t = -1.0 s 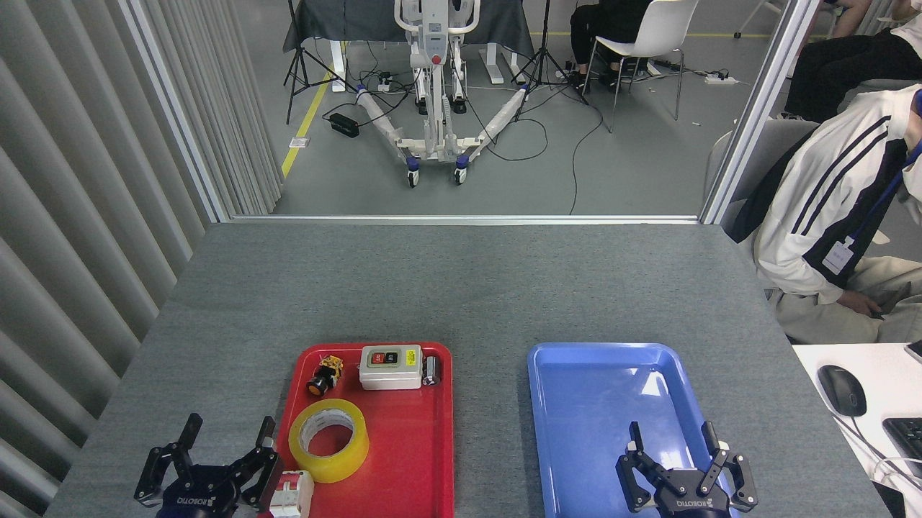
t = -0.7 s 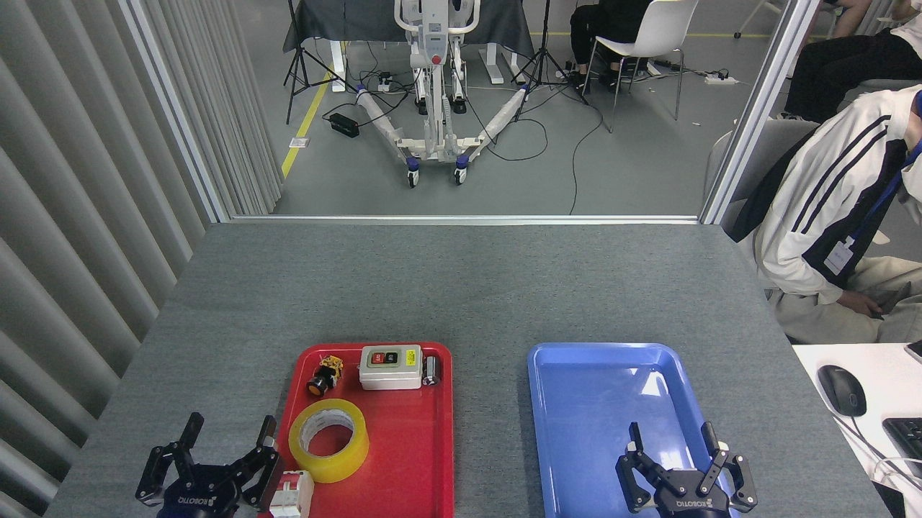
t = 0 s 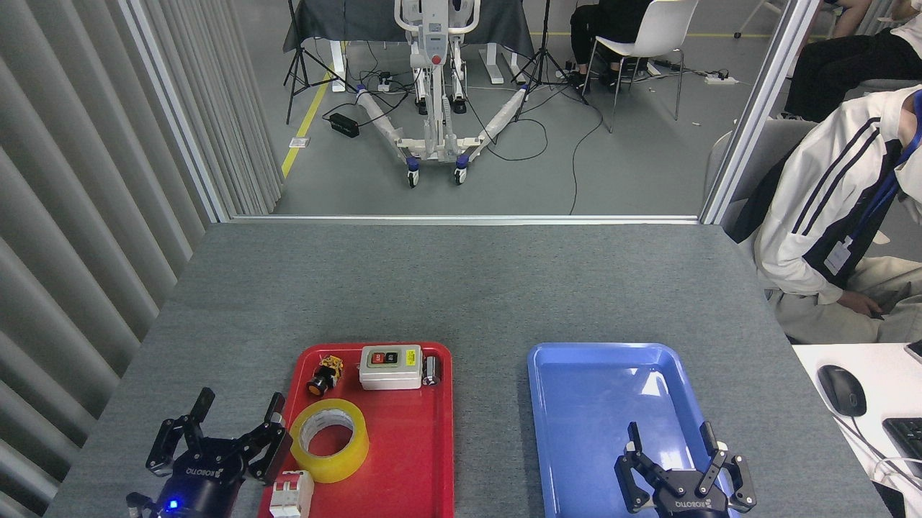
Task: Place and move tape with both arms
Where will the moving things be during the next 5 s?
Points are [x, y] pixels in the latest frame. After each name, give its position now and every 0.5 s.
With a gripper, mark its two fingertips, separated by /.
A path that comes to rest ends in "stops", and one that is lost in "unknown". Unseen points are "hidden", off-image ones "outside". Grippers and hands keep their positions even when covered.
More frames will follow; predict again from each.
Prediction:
yellow tape roll: [329, 440] [329, 440] [329, 440] [329, 440] [334, 442] [358, 401] [502, 393] [535, 422] [555, 449] [561, 474] [631, 425]
robot's left gripper: [213, 386]/[277, 391] [277, 378]/[327, 396] [290, 397]/[326, 422] [297, 405]/[319, 419] [317, 421]/[317, 421] [343, 378]/[343, 378] [493, 386]/[493, 386] [522, 410]/[522, 410] [540, 434]/[540, 434] [528, 441]/[548, 456] [402, 366]/[419, 374]
robot's right gripper: [701, 423]/[634, 424] [701, 424]/[634, 425] [700, 425]/[633, 426] [693, 430]/[627, 432] [695, 428]/[628, 430] [696, 426]/[628, 429] [670, 415]/[605, 432] [590, 455]/[548, 515] [548, 476]/[540, 487] [534, 512]/[534, 512] [594, 444]/[594, 444]

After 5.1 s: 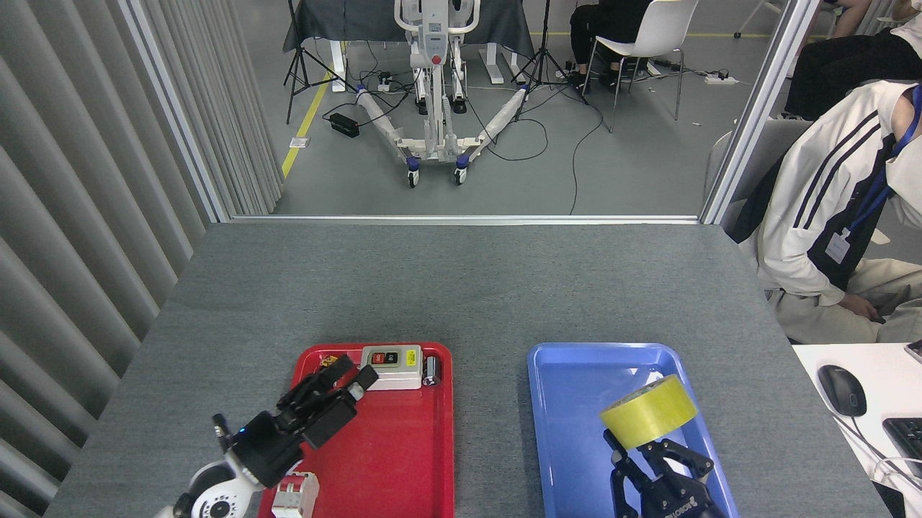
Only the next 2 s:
yellow tape roll: [648, 411] [696, 422] [657, 429] [641, 432] [638, 433]
robot's left gripper: [345, 358]/[368, 368] [229, 385]/[294, 388] [221, 384]/[288, 387] [215, 384]/[282, 386] [212, 385]/[280, 387]
robot's right gripper: [615, 424]/[615, 424] [697, 429]/[644, 456] [694, 421]/[639, 447] [689, 396]/[630, 418] [706, 407]/[640, 412]

